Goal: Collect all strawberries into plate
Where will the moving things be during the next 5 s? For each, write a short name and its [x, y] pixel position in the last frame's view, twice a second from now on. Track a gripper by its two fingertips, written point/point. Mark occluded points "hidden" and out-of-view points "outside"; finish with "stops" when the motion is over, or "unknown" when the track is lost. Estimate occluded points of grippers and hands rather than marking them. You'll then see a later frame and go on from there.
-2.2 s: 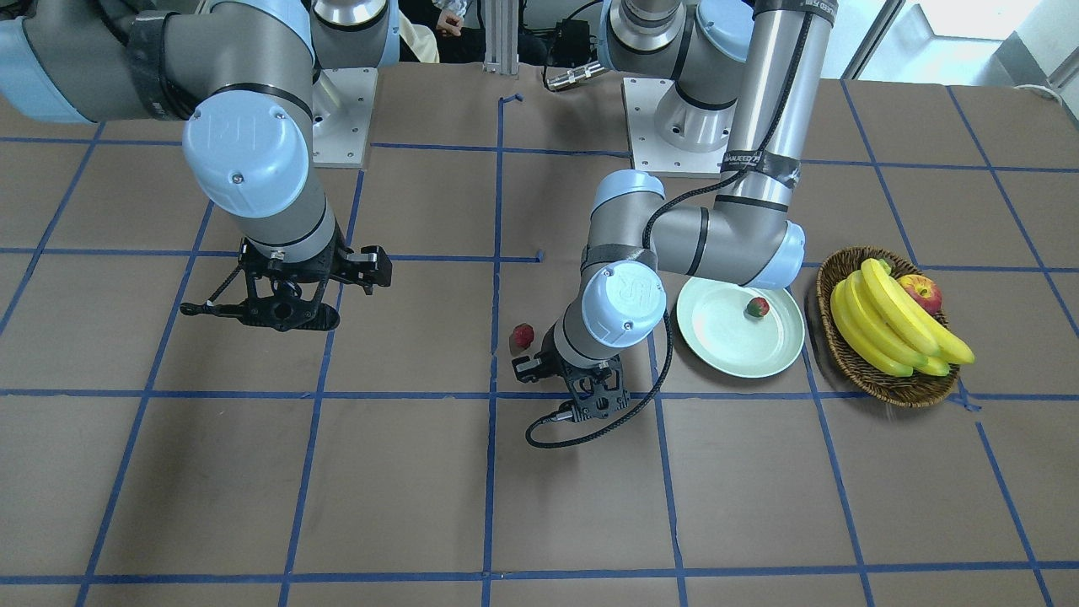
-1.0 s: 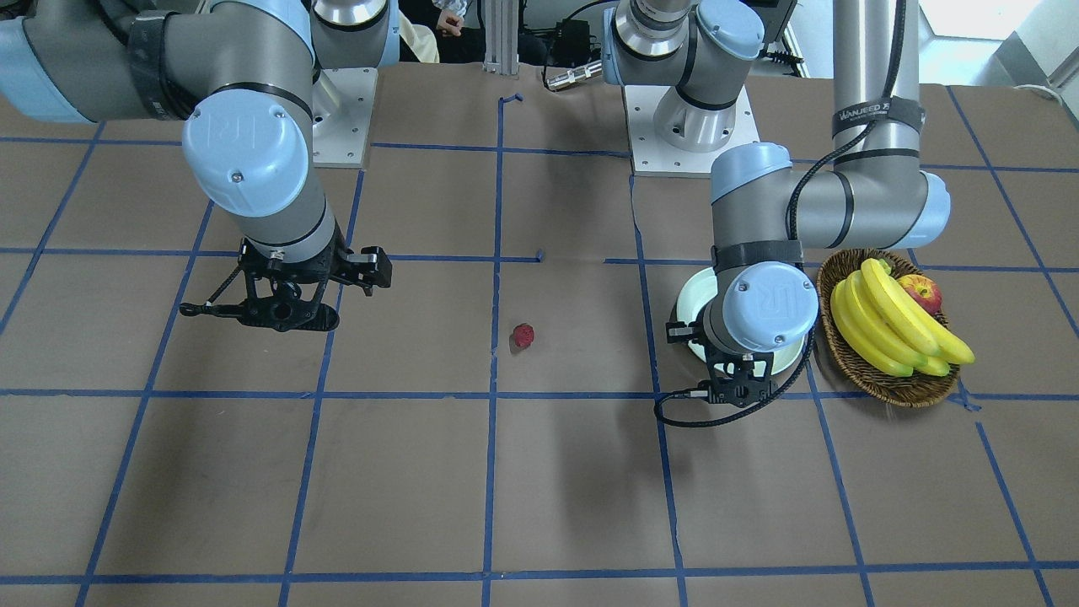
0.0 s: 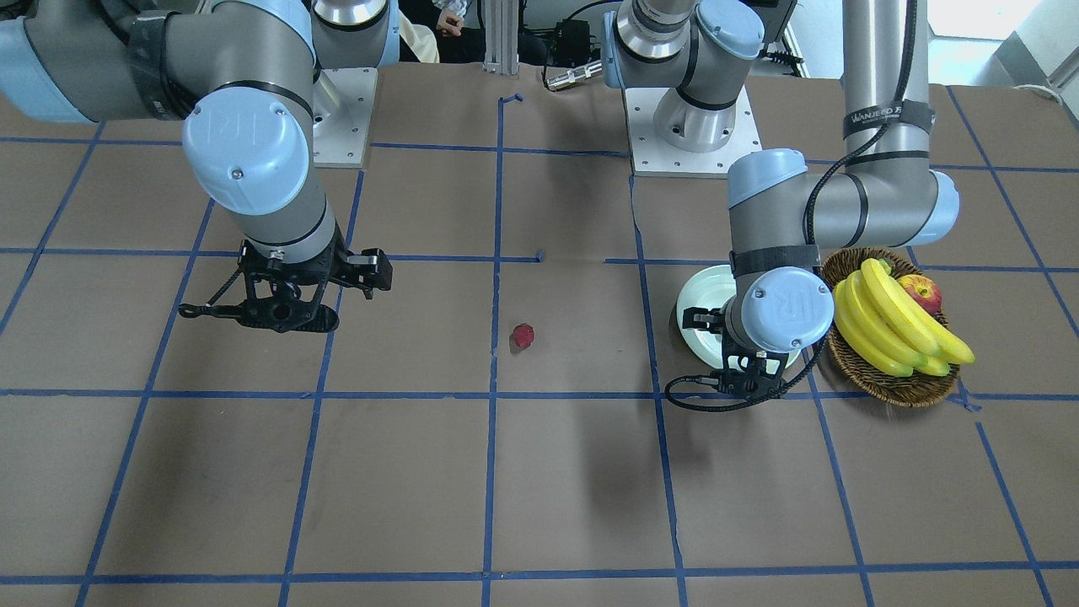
red strawberry: [523, 337] [523, 337] [523, 337] [523, 337] [523, 337] hidden hidden hidden hidden hidden [713, 347]
robot's left gripper: [759, 328]/[703, 324] [722, 345]/[661, 346] [650, 339]/[592, 347] [582, 329]/[525, 339] [554, 333]/[501, 339] [546, 334]/[502, 339] [532, 336]/[514, 338] [544, 339]/[525, 340] [646, 333]/[626, 334] [725, 311]/[706, 309] [756, 335]/[709, 333]

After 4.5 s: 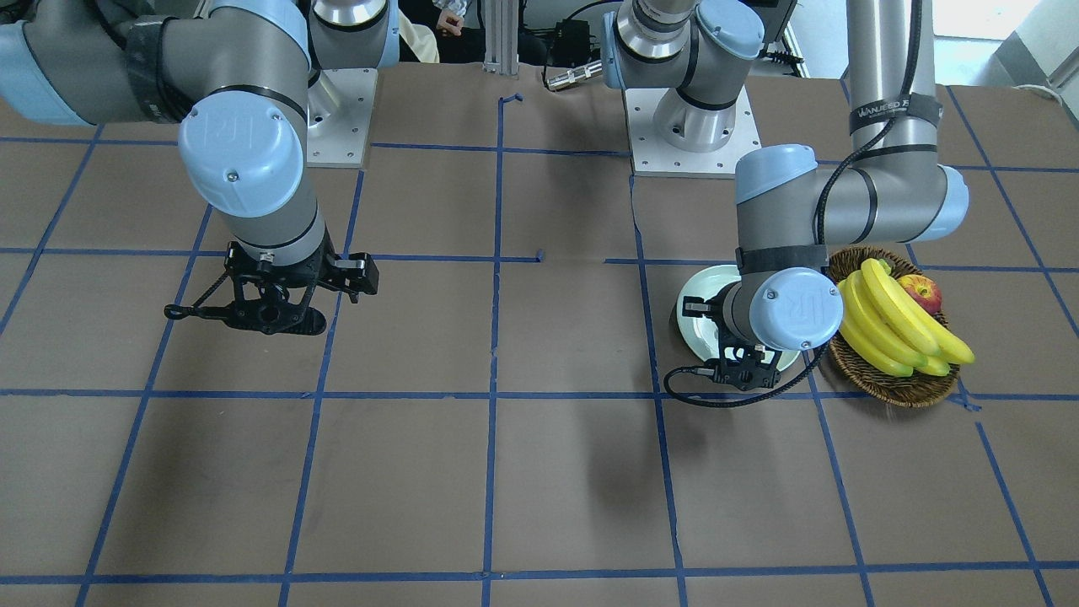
robot's left gripper: [727, 311]/[707, 309] [760, 337]/[708, 334] [802, 357]/[733, 357] [832, 363]/[757, 362] [785, 347]/[714, 340] [728, 277]/[658, 271] [762, 262]/[685, 260] [798, 257]/[719, 259] [785, 254]/[705, 255] [744, 259]/[671, 260] [743, 257]/[670, 258]
robot's right gripper: [353, 297]/[279, 291] [352, 297]/[278, 290] [352, 300]/[279, 289] [356, 298]/[283, 283] [363, 292]/[291, 275] [345, 286]/[269, 268] [342, 259]/[260, 242] [359, 253]/[277, 249] [370, 253]/[290, 251] [366, 244]/[284, 241] [370, 243]/[288, 241]

